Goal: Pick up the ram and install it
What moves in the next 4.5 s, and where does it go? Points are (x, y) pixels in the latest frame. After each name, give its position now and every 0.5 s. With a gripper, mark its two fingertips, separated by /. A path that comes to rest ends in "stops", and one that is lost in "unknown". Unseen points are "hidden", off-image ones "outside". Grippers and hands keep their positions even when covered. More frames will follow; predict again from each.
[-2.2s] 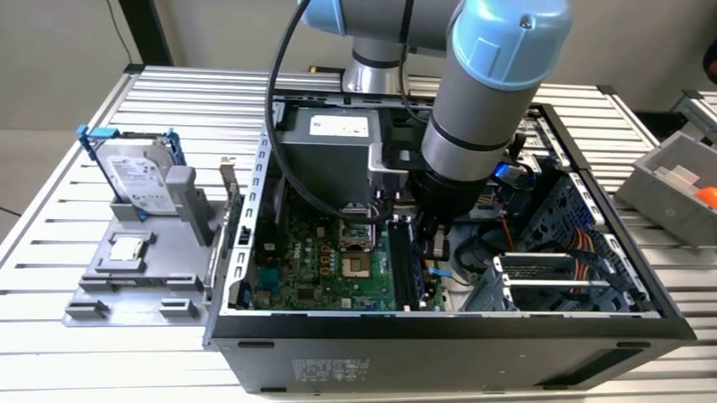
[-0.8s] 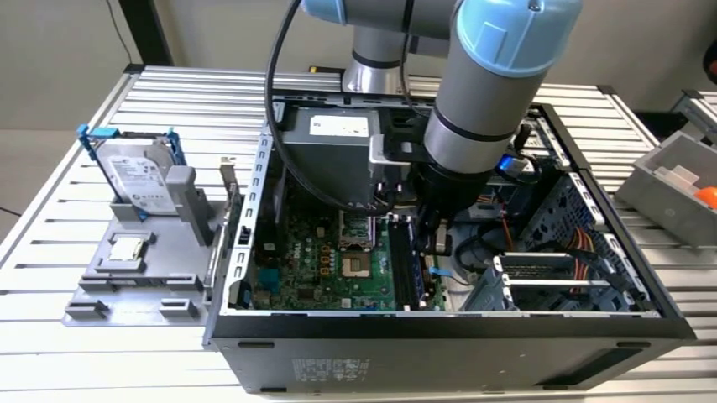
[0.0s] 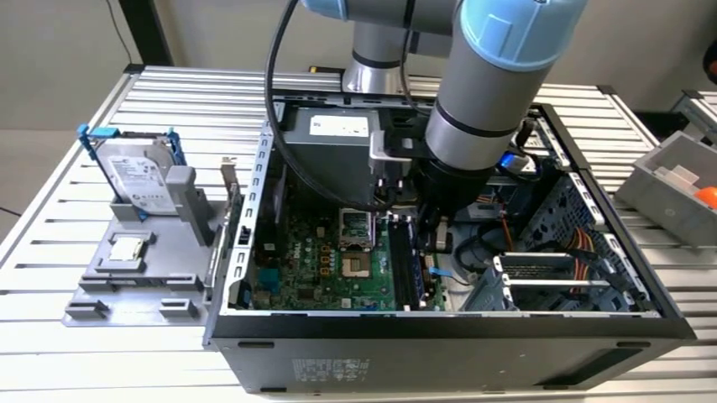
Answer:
gripper: (419, 245)/(419, 245) (419, 244)/(419, 244) (420, 242)/(420, 242) (421, 238)/(421, 238) (422, 235)/(422, 235) (424, 231)/(424, 231) stops

